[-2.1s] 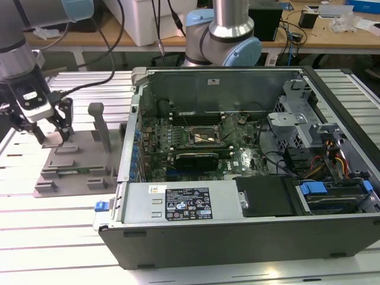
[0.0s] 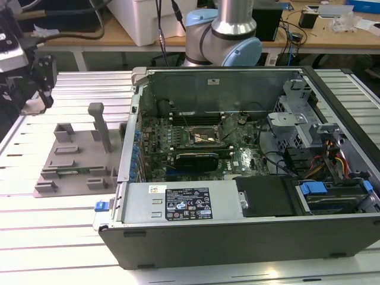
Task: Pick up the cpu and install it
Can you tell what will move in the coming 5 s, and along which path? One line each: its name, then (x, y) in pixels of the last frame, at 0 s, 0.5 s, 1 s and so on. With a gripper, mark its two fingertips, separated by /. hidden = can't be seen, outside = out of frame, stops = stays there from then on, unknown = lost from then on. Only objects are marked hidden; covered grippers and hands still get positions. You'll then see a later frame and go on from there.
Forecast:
silver CPU chip: (34, 107) (27, 96) (22, 88) (27, 86) (38, 86) (63, 85) (86, 85) (101, 85) (117, 84) (132, 85) (148, 86)
gripper: (48, 104)/(24, 106) (43, 95)/(18, 97) (39, 86)/(13, 88) (38, 84)/(12, 86) (55, 84)/(29, 86) (86, 84)/(61, 85) (103, 83)/(79, 85) (117, 83)/(93, 85) (131, 83)/(106, 85) (144, 83)/(120, 85) (157, 84)/(133, 85)

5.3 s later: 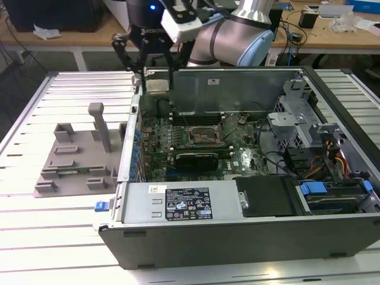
silver CPU chip: (157, 87) (168, 89) (178, 93) (187, 96) (192, 99) (198, 102) (204, 105) (208, 107) stops
gripper: (166, 86)/(143, 87) (180, 88)/(158, 90) (188, 91)/(167, 93) (196, 95)/(176, 96) (201, 98)/(181, 99) (207, 101)/(188, 102) (213, 104)/(194, 105) (217, 107)/(199, 109) stops

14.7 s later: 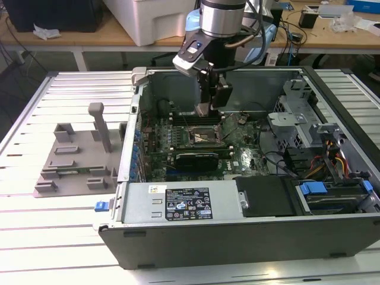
silver CPU chip: (205, 109) (205, 110) (205, 111) (205, 112) (205, 114) (205, 116) (205, 117) stops
gripper: (212, 115)/(205, 104) (210, 115)/(206, 104) (210, 115)/(206, 104) (210, 117)/(206, 105) (209, 119)/(205, 108) (208, 122)/(205, 110) (208, 123)/(204, 112) (208, 124)/(204, 112) stops

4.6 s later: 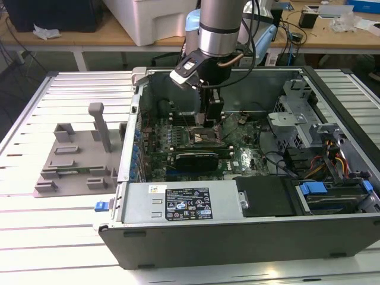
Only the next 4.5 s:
silver CPU chip: (204, 119) (204, 120) (204, 121) (204, 122) (204, 125) (203, 129) (203, 131) stops
gripper: (208, 125)/(204, 114) (207, 126)/(204, 115) (207, 127)/(204, 115) (207, 128)/(204, 117) (207, 131)/(204, 120) (206, 136)/(203, 124) (206, 138)/(203, 126) (206, 139)/(203, 128) stops

